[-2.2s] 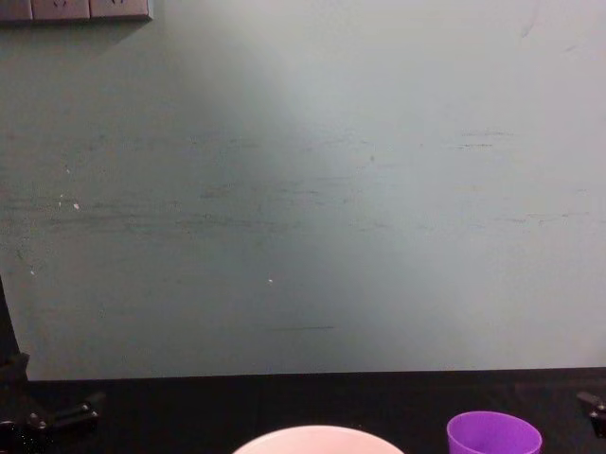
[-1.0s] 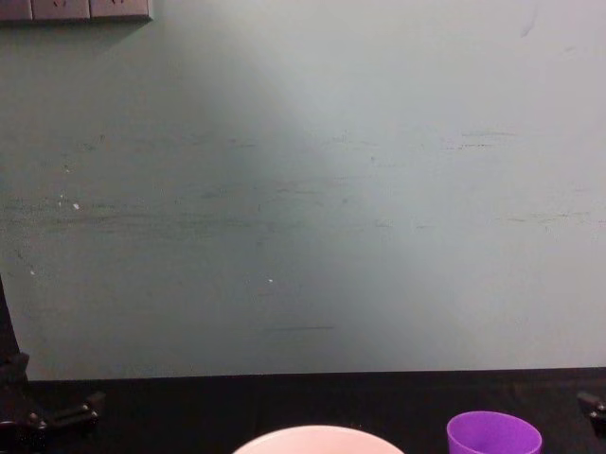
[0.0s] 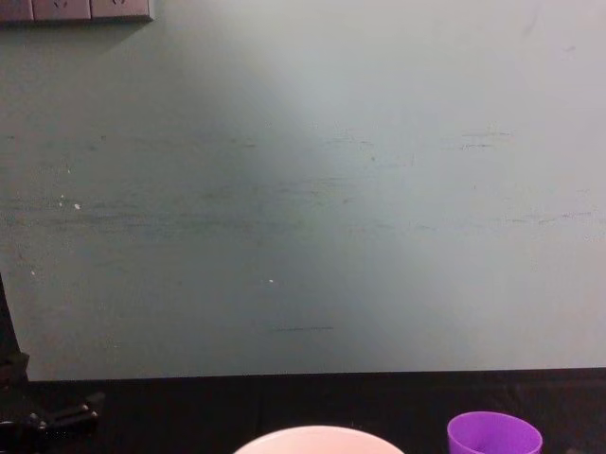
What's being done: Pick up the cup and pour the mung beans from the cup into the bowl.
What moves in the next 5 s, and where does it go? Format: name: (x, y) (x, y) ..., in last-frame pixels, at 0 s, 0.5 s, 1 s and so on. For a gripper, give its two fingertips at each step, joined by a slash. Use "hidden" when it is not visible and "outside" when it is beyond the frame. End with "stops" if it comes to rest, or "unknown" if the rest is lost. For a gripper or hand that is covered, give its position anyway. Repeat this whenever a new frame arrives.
purple plastic cup: (494, 445) (494, 445) (494, 445) (494, 445) (495, 443) (498, 441) (500, 438) (532, 344) (562, 234) (577, 171) (575, 176)
right gripper: outside (530, 452)/(580, 445) (502, 452)/(557, 438) (467, 452)/(527, 426) (456, 452)/(517, 420) (456, 449)/(516, 418) (456, 446)/(516, 417) (486, 327)/(549, 305) (518, 204)/(579, 197) (534, 138)/(594, 140) (532, 144)/(592, 145)

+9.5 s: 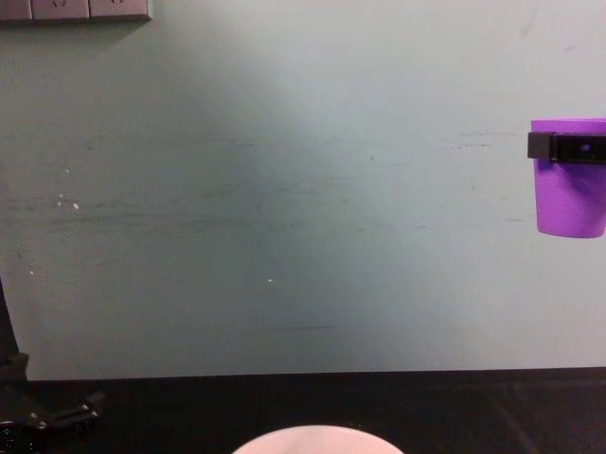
purple plastic cup: (574, 178) (574, 178) (574, 178) (567, 183) (526, 195) (485, 223) (459, 256) (435, 290) (416, 320) (406, 342) (397, 364)
mung beans: hidden hidden hidden hidden hidden hidden hidden hidden (431, 333) (422, 352) (412, 372)
right gripper: (531, 146)/(591, 147) (531, 146)/(591, 147) (531, 146)/(591, 147) (524, 152)/(582, 151) (483, 169)/(536, 161) (442, 205)/(489, 185) (419, 259)/(457, 217) (401, 317)/(429, 251) (384, 357)/(398, 277) (381, 381)/(383, 299) (381, 405)/(369, 321)

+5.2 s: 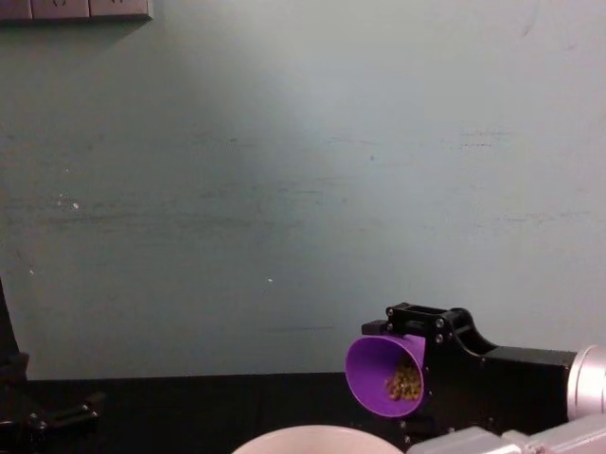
purple plastic cup: (393, 373) (391, 377) (390, 377) (390, 374) (390, 371) (389, 368) (391, 362) (391, 356) (392, 353) (401, 328) (415, 298)
mung beans: (406, 381) (402, 389) (395, 393) (389, 397) (384, 401) (379, 406) hidden hidden hidden hidden hidden
right gripper: (381, 414)/(364, 329) (381, 417)/(360, 335) (380, 419)/(354, 337) (380, 417)/(350, 338) (381, 417)/(348, 339) (382, 415)/(344, 340) (382, 410)/(342, 338) (383, 405)/(340, 336) (384, 402)/(341, 334) (388, 374)/(362, 296) (387, 337)/(393, 257)

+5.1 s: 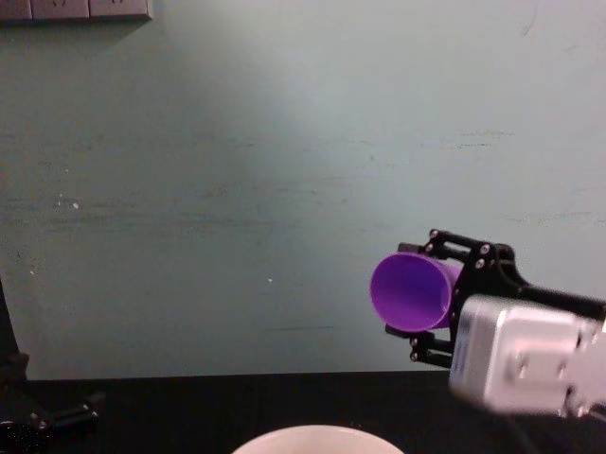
purple plastic cup: (419, 291) (455, 256) (467, 273) (478, 289) (486, 302) (487, 311) (495, 354) (499, 396) (500, 416) (497, 426) (500, 429)
right gripper: (387, 329)/(400, 249) (418, 279)/(457, 218) (427, 279)/(471, 233) (437, 279)/(484, 249) (445, 279)/(494, 262) (445, 288)/(495, 270) (452, 332)/(505, 307) (455, 379)/(512, 351) (457, 405)/(514, 377) (453, 423)/(510, 391) (457, 429)/(514, 397)

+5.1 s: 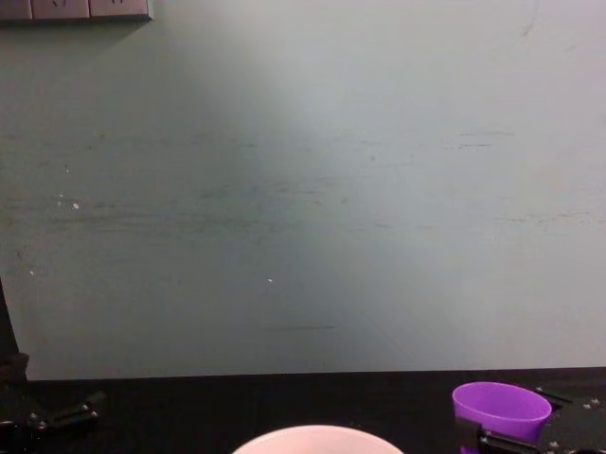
purple plastic cup: (501, 429) (507, 437) stops
right gripper: (458, 429)/(515, 397) (463, 445)/(520, 411) (463, 445)/(521, 411) (459, 448)/(510, 401) (472, 403)/(525, 360) (542, 339)/(583, 309) (588, 320)/(604, 294) stops

